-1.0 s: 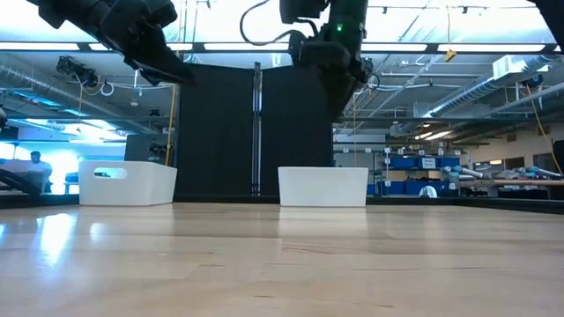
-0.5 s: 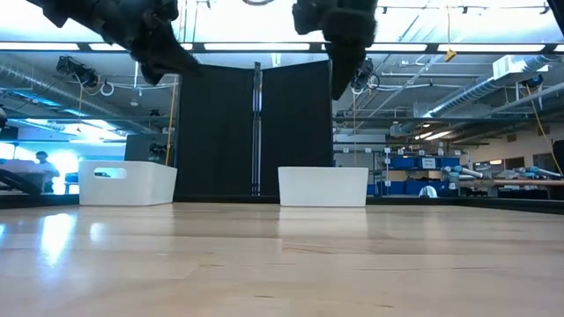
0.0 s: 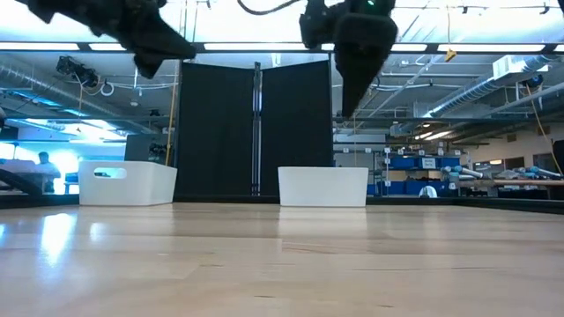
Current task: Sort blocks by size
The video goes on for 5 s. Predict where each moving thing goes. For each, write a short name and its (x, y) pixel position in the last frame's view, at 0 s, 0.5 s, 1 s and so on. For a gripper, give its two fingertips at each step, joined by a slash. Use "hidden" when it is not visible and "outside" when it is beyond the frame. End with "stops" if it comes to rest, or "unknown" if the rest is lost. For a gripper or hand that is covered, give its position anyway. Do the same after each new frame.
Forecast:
robot's left gripper: (197, 55)/(196, 53) (161, 76)/(159, 74) (153, 80)/(152, 79) (145, 66)/(143, 64) (147, 64)/(145, 62) (137, 75)/(134, 71) (140, 79)/(138, 77) stops
robot's right gripper: (347, 114)/(347, 114) (354, 113)/(354, 117) (355, 106)/(355, 112) (358, 101)/(358, 107) (353, 91)/(353, 98) (385, 72)/(382, 81) (439, 86)/(433, 95) (467, 107)/(459, 115) (462, 101)/(455, 108) (455, 97)/(448, 104) (457, 72)/(450, 78)

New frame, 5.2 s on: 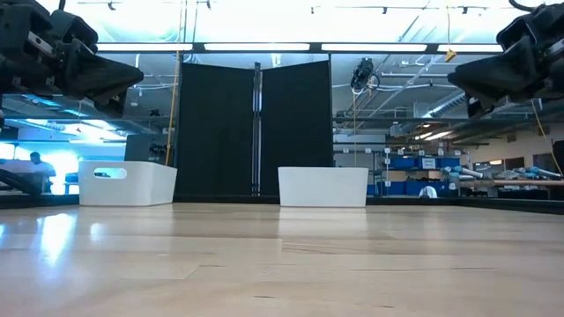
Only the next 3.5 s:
robot's right gripper: (454, 72)/(447, 79) (453, 102)/(446, 108) (454, 112)/(447, 117) (450, 116)/(443, 117) stops

